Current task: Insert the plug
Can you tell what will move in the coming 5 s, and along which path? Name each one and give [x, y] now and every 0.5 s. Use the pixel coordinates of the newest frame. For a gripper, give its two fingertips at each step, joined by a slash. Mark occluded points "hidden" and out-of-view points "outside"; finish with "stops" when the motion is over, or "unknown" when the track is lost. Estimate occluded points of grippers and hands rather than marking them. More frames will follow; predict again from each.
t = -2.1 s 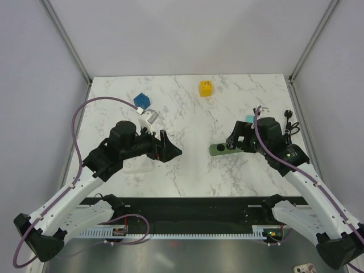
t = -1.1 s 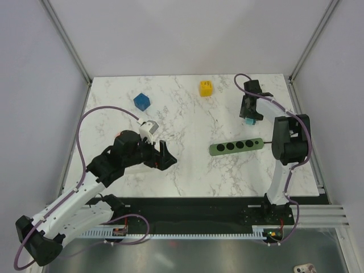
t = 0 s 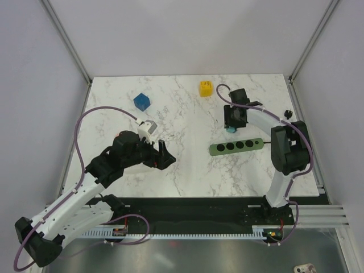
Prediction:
small teal plug: [231, 129] [214, 126] [202, 131] [199, 136] [197, 140] [195, 144] [192, 148] [191, 151] [192, 153] [201, 152] [217, 150]
robot's left gripper: [161, 153]/[175, 158] [169, 138]/[181, 150] [190, 127]/[198, 148] [195, 126]/[204, 147] [194, 130]/[200, 146] [196, 137]/[200, 148] [188, 145]/[192, 155] [189, 148]/[193, 158] [192, 149]/[196, 158] [189, 142]/[198, 162] [181, 140]/[193, 159]
robot's right gripper: [227, 126]/[237, 126] [207, 118]/[213, 120] [198, 124]/[199, 125] [196, 132]/[196, 133] [195, 137]/[195, 139] [194, 138]/[194, 139] [197, 141]/[202, 140] [195, 148]/[202, 146] [192, 152]/[196, 151] [196, 151]/[199, 150] [215, 149]/[219, 149]

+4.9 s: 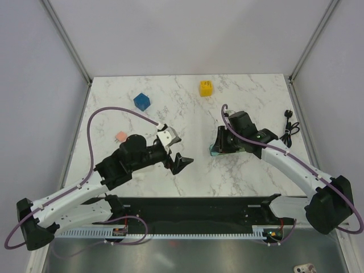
small teal plug: [216, 150] [230, 146] [242, 141] [250, 137] stops
robot's left gripper: [182, 140]/[193, 159] [175, 145]/[188, 162] [161, 146]/[177, 159] [155, 146]/[172, 158] stops
robot's right gripper: [213, 149]/[218, 149] [228, 143]/[233, 145] [241, 138]/[246, 141] [250, 134]/[254, 137] [250, 136]/[254, 140] stops

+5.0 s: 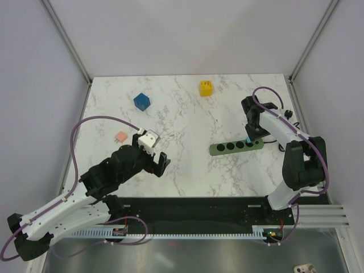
yellow cube plug adapter: [206, 88] [206, 88] [206, 88] [206, 88] [206, 88] [206, 88] [206, 88] [206, 88] [206, 88] [206, 89] [204, 99]
robot's right gripper: [252, 138]/[254, 142] [251, 140]/[252, 145] [251, 140]/[252, 144] [249, 139]/[256, 152] [254, 130]/[259, 136] [253, 136]/[253, 136] [250, 128]/[253, 130] [222, 91]/[237, 99] [200, 83]/[216, 84] [199, 88]/[214, 88] [202, 103]/[213, 101]

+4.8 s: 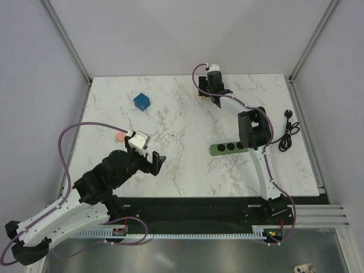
yellow cube plug adapter: [206, 89] [201, 115] [194, 142] [196, 158] [197, 163] [198, 163] [198, 163] [192, 138] [194, 120] [193, 110] [191, 109]
robot's left gripper: [148, 146]/[165, 156] [150, 143]/[168, 151] [163, 137]/[176, 155] [186, 144]/[196, 161] [192, 148]/[198, 165] [195, 153]/[199, 169] [196, 155]/[199, 166] [187, 133]/[192, 136] [191, 119]/[194, 112] [190, 114]/[191, 104] [187, 116]/[188, 105]
robot's right gripper: [200, 90]/[211, 89] [198, 118]/[208, 113] [193, 149]/[195, 139] [196, 164]/[195, 153] [199, 169]/[196, 157] [200, 170]/[197, 157] [200, 170]/[197, 159] [198, 136]/[210, 122] [203, 121]/[218, 108] [192, 118]/[208, 105] [184, 112]/[197, 104]

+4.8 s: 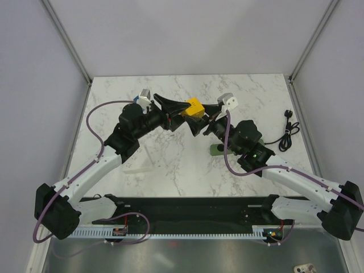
yellow cube plug adapter: [193, 110] [189, 108] [187, 108] [190, 108] [211, 112] [236, 132] [233, 141] stops
robot's left gripper: [189, 115]/[190, 104] [185, 114]/[185, 103] [182, 113]/[182, 102] [181, 115]/[182, 104] [175, 119]/[180, 108] [169, 133]/[183, 133] [155, 138]/[172, 142] [152, 137]/[169, 142] stops
robot's right gripper: [185, 115]/[200, 104] [181, 111]/[195, 103] [178, 109]/[196, 101] [178, 110]/[191, 104] [208, 111]/[223, 107] [228, 132]/[243, 129] [226, 141]/[239, 139] [226, 139]/[240, 138] stops

